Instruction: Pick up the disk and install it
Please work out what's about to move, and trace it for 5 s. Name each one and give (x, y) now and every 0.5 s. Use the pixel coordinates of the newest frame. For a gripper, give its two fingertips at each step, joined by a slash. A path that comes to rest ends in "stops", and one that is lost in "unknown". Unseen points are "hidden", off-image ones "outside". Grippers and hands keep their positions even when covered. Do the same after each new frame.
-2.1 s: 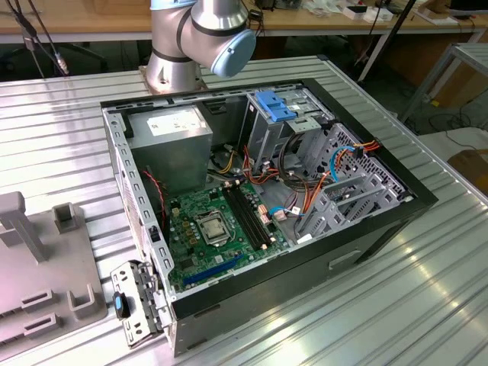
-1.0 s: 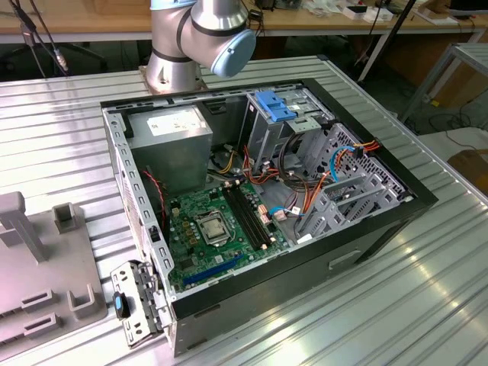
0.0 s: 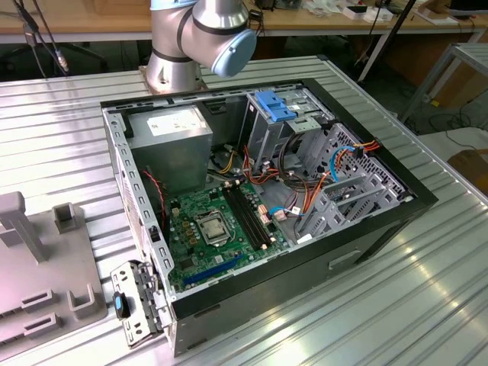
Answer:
hard disk in blue caddy: hidden hidden hidden (0, 61) (0, 60) (0, 59) (4, 58) (8, 57) (12, 56) (18, 55) (30, 54)

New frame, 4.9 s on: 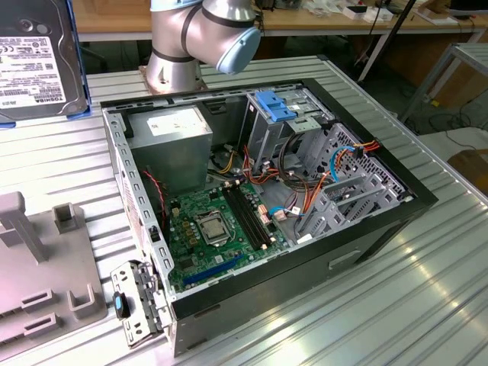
hard disk in blue caddy: (28, 54) (39, 54) (49, 53) (59, 53) (69, 52) (79, 51) (89, 50) (99, 51) (111, 53) (130, 52) (141, 52)
gripper: outside outside outside (11, 2)/(12, 13) (25, 2)/(27, 13) (38, 2)/(41, 13) (50, 1)/(53, 12) (64, 2)/(68, 13) (79, 6)/(84, 17) (102, 7)/(107, 18) (114, 6)/(120, 18)

